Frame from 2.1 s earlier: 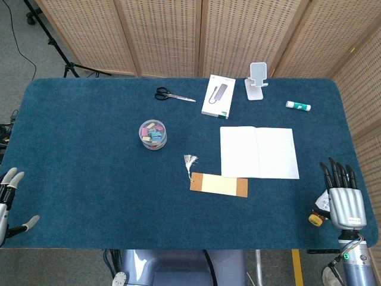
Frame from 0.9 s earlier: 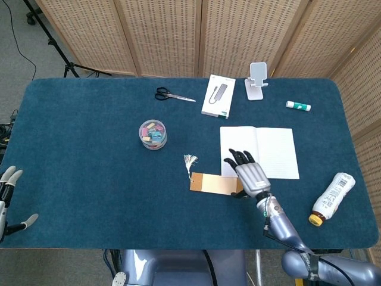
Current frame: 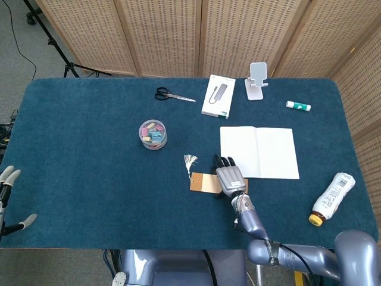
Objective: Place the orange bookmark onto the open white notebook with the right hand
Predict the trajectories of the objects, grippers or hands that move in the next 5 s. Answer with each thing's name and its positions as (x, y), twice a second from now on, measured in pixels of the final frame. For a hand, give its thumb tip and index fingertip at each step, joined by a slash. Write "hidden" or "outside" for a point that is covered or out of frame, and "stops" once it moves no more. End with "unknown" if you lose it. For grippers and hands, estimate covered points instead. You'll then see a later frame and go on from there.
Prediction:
orange bookmark with tassel: (218, 185) (220, 186) (214, 191) (225, 164) (254, 139) (270, 138) (272, 146) (270, 148) (268, 149) (266, 150) (270, 150)
left robot hand: (36, 215)/(20, 170) (36, 215)/(20, 170) (37, 216)/(22, 171) (38, 216)/(23, 171) (40, 216)/(26, 171) (40, 214)/(28, 169) (40, 212)/(29, 166) (41, 210)/(29, 165) (41, 210)/(28, 165) stops
right robot hand: (217, 196)/(213, 168) (218, 197)/(213, 169) (212, 202)/(207, 173) (219, 174)/(220, 150) (243, 144)/(253, 128) (258, 139)/(273, 128) (262, 144)/(278, 136) (260, 146)/(276, 140) (257, 146)/(273, 140) (255, 145)/(273, 138) (257, 139)/(277, 126)

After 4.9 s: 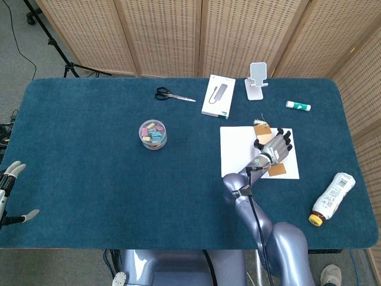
left robot hand: (39, 210)/(26, 165) (41, 213)/(29, 167) (45, 215)/(34, 170) stops
right robot hand: (257, 140)/(279, 129) (262, 137)/(272, 118) (287, 166)/(283, 144) (290, 180)/(284, 158) (291, 187)/(283, 166) (286, 191)/(278, 170) (280, 192)/(274, 172) (277, 195)/(271, 174) (275, 194)/(269, 174) stops

